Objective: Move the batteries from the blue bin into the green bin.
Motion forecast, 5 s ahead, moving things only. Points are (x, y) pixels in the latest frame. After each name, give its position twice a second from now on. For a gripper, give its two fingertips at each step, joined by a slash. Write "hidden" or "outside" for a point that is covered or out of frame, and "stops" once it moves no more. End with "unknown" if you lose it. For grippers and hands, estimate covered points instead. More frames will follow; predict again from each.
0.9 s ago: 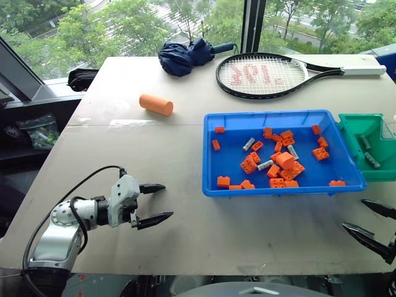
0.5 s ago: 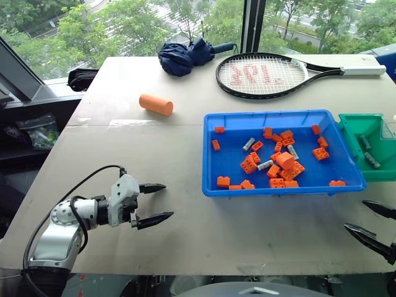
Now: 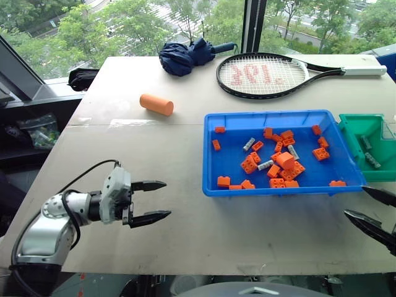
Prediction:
grey battery: (293, 152) (291, 152) (291, 151) (303, 142) (346, 123) (356, 145) (362, 158) hidden hidden hidden hidden
left gripper: (167, 184)/(171, 212) (186, 148)/(188, 181) (198, 134)/(199, 171) (202, 129)/(204, 165) (215, 111)/(220, 146) (202, 124)/(205, 156) (191, 134)/(192, 166) (190, 134)/(192, 167) (193, 131)/(195, 164) (196, 129)/(197, 163) (198, 128)/(198, 163)
right gripper: (361, 187)/(344, 211) (325, 121)/(301, 139) (298, 140)/(286, 150) (303, 140)/(301, 145) (338, 118)/(334, 123) (329, 112)/(313, 127) (286, 125)/(275, 152) (256, 150)/(251, 172) (256, 160)/(255, 166) (256, 162)/(254, 168) (257, 159)/(256, 164)

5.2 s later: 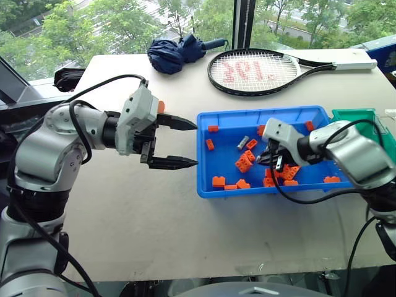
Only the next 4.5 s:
grey battery: (264, 158) (346, 113) (361, 134) hidden hidden (346, 134) (346, 134) (346, 134) (349, 135) (352, 135)
grey battery: (243, 142) (246, 143) (243, 142) (239, 142) (239, 143) (238, 143) (236, 147) (235, 148) (278, 132) (336, 110)
left gripper: (198, 127)/(199, 163) (213, 114)/(215, 150) (213, 98)/(220, 128) (187, 117)/(193, 145) (180, 127)/(185, 155) (181, 127)/(187, 156) (182, 126)/(189, 155) (182, 124)/(189, 153) (196, 116)/(203, 145) (212, 105)/(219, 134)
right gripper: (258, 157)/(257, 162) (340, 108)/(338, 112) (363, 128)/(361, 132) (286, 117)/(277, 130) (246, 128)/(234, 147) (242, 136)/(233, 154) (239, 141)/(233, 157) (236, 144)/(232, 155) (281, 132)/(279, 137) (338, 113)/(336, 117)

